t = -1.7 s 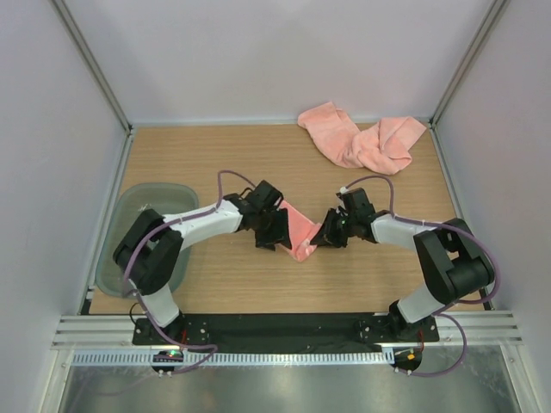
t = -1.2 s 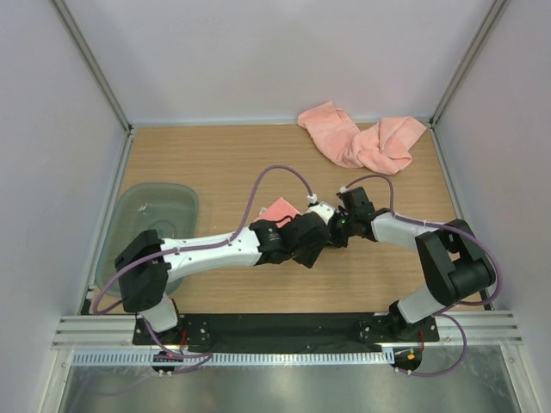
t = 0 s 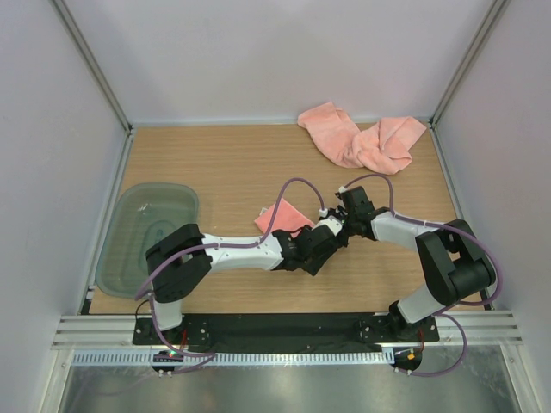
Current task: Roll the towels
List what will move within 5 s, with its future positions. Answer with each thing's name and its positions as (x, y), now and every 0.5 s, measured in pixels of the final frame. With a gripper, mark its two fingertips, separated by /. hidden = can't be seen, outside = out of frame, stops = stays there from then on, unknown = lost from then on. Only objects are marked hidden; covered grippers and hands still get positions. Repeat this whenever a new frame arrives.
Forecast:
small pink towel with label: (290, 229) (291, 227) (292, 225) (292, 224) (292, 228) (286, 238) (277, 248) (273, 245) stops
robot's left gripper: (302, 253)/(316, 263) (297, 247)/(310, 256) (297, 245)/(304, 249) (298, 245)/(307, 250) (299, 245)/(302, 247) (297, 257)/(299, 257) (292, 261)/(294, 260) (289, 253)/(290, 251) stops
robot's right gripper: (313, 244)/(315, 245) (312, 243)/(315, 245) (311, 240)/(313, 241) (310, 235)/(314, 237) (311, 227)/(323, 233) (326, 216)/(341, 222) (318, 230)/(332, 238) (299, 242)/(313, 248) (291, 236)/(303, 243) (290, 234)/(298, 240) (291, 237)/(294, 239)

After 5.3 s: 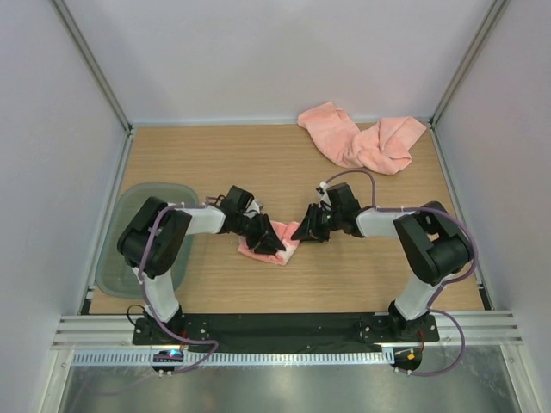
small pink towel with label: (270, 243) (275, 245) (281, 245) (282, 246) (281, 246) (280, 247) (280, 246) (278, 246) (273, 248) (269, 250) (268, 252)
robot's left gripper: (280, 254)/(285, 249) (277, 247)/(286, 245) (288, 245)/(299, 251) (291, 253)/(301, 259) (291, 260)/(302, 268) (288, 264)/(299, 272) (287, 264)/(295, 270) (288, 264)/(293, 267) (285, 267)/(290, 269) (278, 266)/(282, 266) (282, 266)/(286, 265)
robot's right gripper: (293, 238)/(297, 239) (299, 241)/(302, 242) (298, 242)/(302, 243) (298, 245)/(302, 246) (298, 246)/(301, 247) (297, 245)/(301, 246) (297, 246)/(300, 246) (293, 242)/(308, 247) (302, 216)/(321, 223) (303, 230)/(319, 239) (284, 238)/(297, 244)

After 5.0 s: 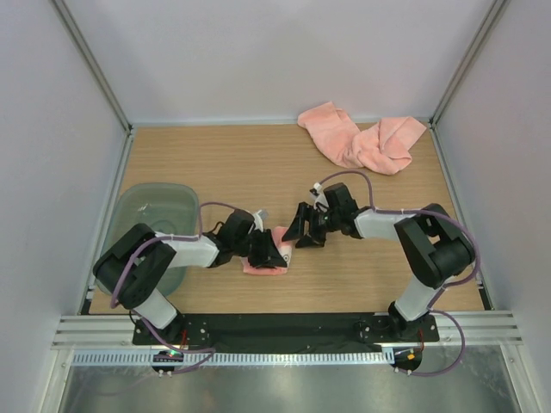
small pink towel with label: (268, 252) (269, 251) (280, 250) (297, 251) (302, 251) (303, 251) (300, 253) (294, 253) (285, 252) (283, 252) (294, 249)
robot's left gripper: (282, 266)/(286, 265) (282, 266)/(286, 265) (279, 258)/(291, 259) (301, 256)/(315, 265) (306, 263)/(318, 275) (310, 268)/(312, 269) (306, 270)/(306, 271) (291, 266)/(292, 266) stops
robot's right gripper: (283, 239)/(296, 245) (283, 244)/(284, 245) (302, 242)/(304, 243) (318, 246)/(320, 247) (319, 247)/(321, 248) (317, 247)/(320, 247) (320, 239)/(337, 248) (329, 227)/(349, 240) (311, 233)/(326, 246) (292, 241)/(303, 249) (294, 242)/(297, 244)

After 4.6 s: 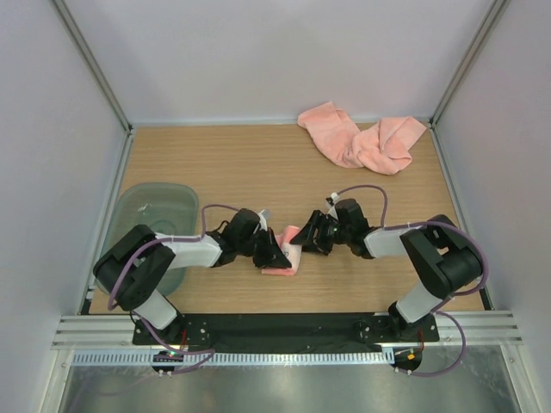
small pink towel with label: (283, 252) (297, 248) (309, 247) (315, 252) (314, 252) (313, 253) (315, 253) (308, 245) (301, 240) (294, 239) (287, 235)
robot's left gripper: (289, 266)/(290, 265) (289, 262)/(290, 262) (300, 259)/(306, 262) (299, 258)/(308, 266) (313, 257)/(322, 268) (316, 266)/(321, 272) (317, 269)/(317, 269) (313, 257)/(313, 257) (307, 250)/(307, 250) (297, 246)/(297, 246) (291, 242)/(291, 242)
robot's right gripper: (291, 242)/(300, 248) (298, 240)/(301, 242) (325, 248)/(329, 250) (327, 249)/(331, 251) (324, 250)/(328, 252) (322, 251)/(326, 253) (323, 237)/(337, 245) (339, 219)/(352, 230) (325, 230)/(336, 243) (310, 238)/(323, 249) (296, 232)/(306, 239)

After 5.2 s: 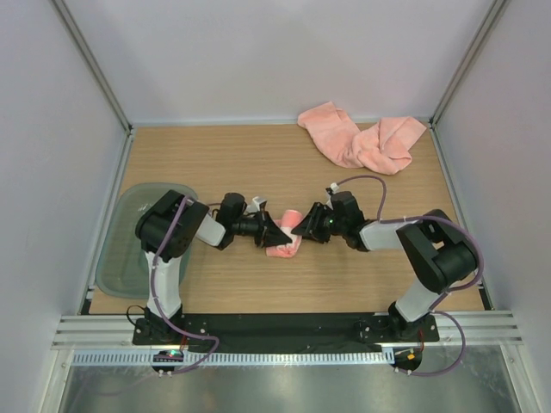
small pink towel with label: (285, 234) (275, 232) (274, 233) (274, 233) (274, 233) (277, 233) (282, 235) (264, 219) (226, 198) (177, 221) (155, 243)
robot's left gripper: (291, 242)/(291, 241) (280, 239)/(288, 232) (248, 241)/(263, 236) (251, 240)/(269, 234) (257, 238)/(276, 231) (273, 235)/(278, 234) (280, 235)/(281, 235) (267, 225)/(267, 225) (223, 195)/(224, 195) (140, 223)/(141, 223) (145, 244)/(146, 244)
robot's right gripper: (292, 232)/(298, 235) (285, 230)/(288, 232) (283, 230)/(287, 232) (283, 230)/(287, 232) (283, 230)/(287, 232) (284, 231)/(288, 233) (287, 229)/(303, 233) (304, 206)/(322, 212) (304, 209)/(323, 215) (300, 214)/(319, 219) (304, 225)/(322, 230)

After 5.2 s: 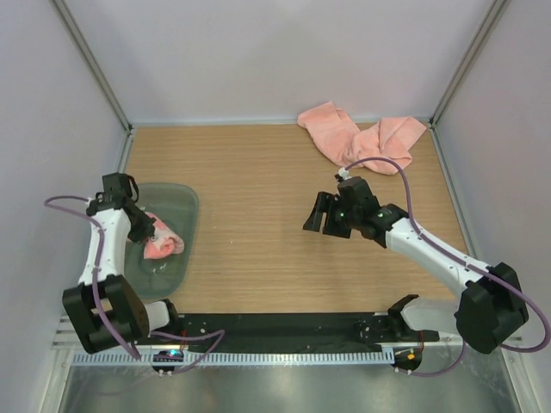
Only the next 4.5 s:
small pink towel with label: (161, 237) (164, 219) (166, 208) (170, 208) (174, 209) stops
large pink towel: (362, 140) (362, 140) (362, 140) (362, 140) (362, 140) (362, 140) (362, 140) (362, 140) (362, 140) (361, 152)
robot's left gripper: (150, 238)/(150, 237) (157, 218)/(158, 218) (157, 207)/(158, 206) (165, 204)/(165, 203) (167, 215)/(171, 204) (165, 226)/(174, 209) (150, 213)/(163, 192) (165, 206)/(189, 188) (187, 229)/(216, 223) (183, 228)/(213, 222)
robot's right gripper: (304, 227)/(323, 231) (303, 232)/(321, 236) (301, 232)/(319, 236) (299, 232)/(317, 236) (298, 232)/(316, 235) (297, 233)/(315, 236) (296, 222)/(315, 225) (330, 160)/(349, 168) (351, 133)/(369, 142) (353, 163)/(354, 164)

